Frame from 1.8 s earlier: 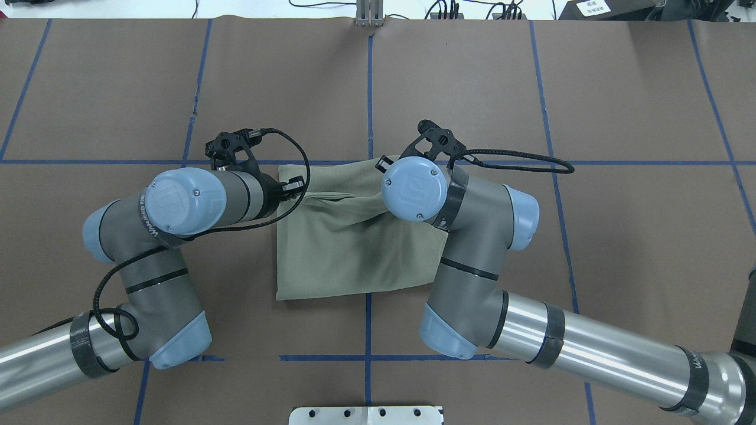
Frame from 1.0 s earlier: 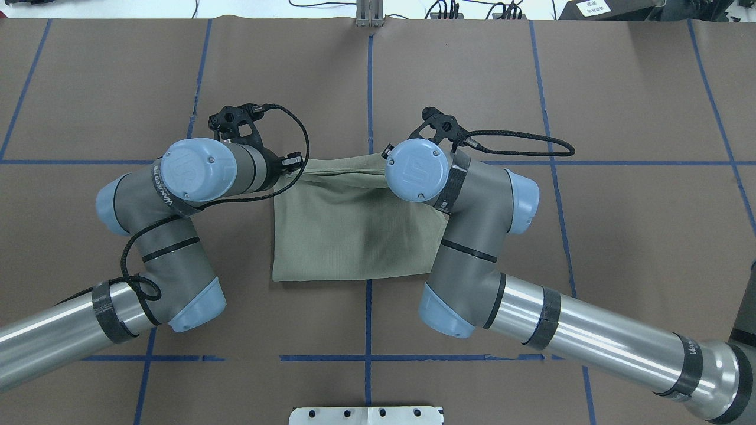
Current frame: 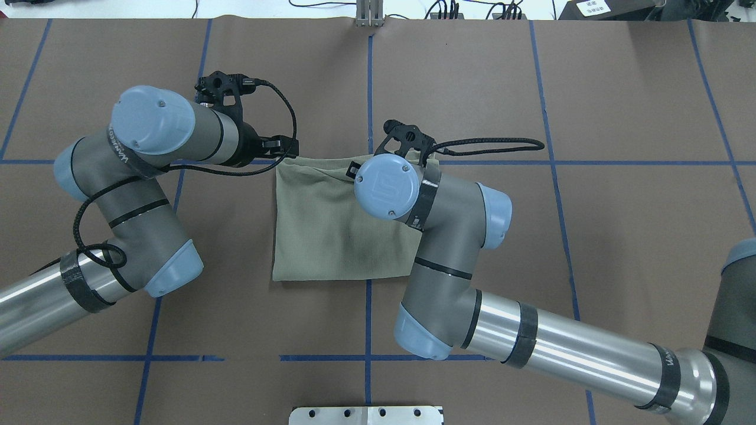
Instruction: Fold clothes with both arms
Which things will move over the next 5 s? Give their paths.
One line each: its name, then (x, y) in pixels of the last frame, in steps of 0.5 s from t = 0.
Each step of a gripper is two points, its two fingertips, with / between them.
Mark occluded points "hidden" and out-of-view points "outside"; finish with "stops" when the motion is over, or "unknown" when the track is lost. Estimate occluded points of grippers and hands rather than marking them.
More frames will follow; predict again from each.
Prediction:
olive green shirt: (358, 217) (358, 217) (358, 217) (358, 217) (358, 217) (358, 217) (344, 193) (337, 183) stops
robot's left gripper: (252, 155)/(294, 153) (251, 155)/(293, 153) (251, 155)/(292, 153) (255, 164)/(297, 163) (270, 189)/(310, 190) (268, 189)/(308, 190) (263, 142)/(302, 140) (257, 120)/(296, 118) (241, 117)/(285, 120) (122, 94)/(173, 110) outside
robot's right gripper: (367, 174)/(406, 193) (374, 186)/(414, 201) (424, 145)/(462, 156) (424, 127)/(464, 136) (406, 125)/(449, 134) (406, 124)/(449, 134) (408, 125)/(451, 135) (407, 128)/(450, 137) (428, 128)/(474, 132) (548, 114)/(599, 103) (730, 129)/outside

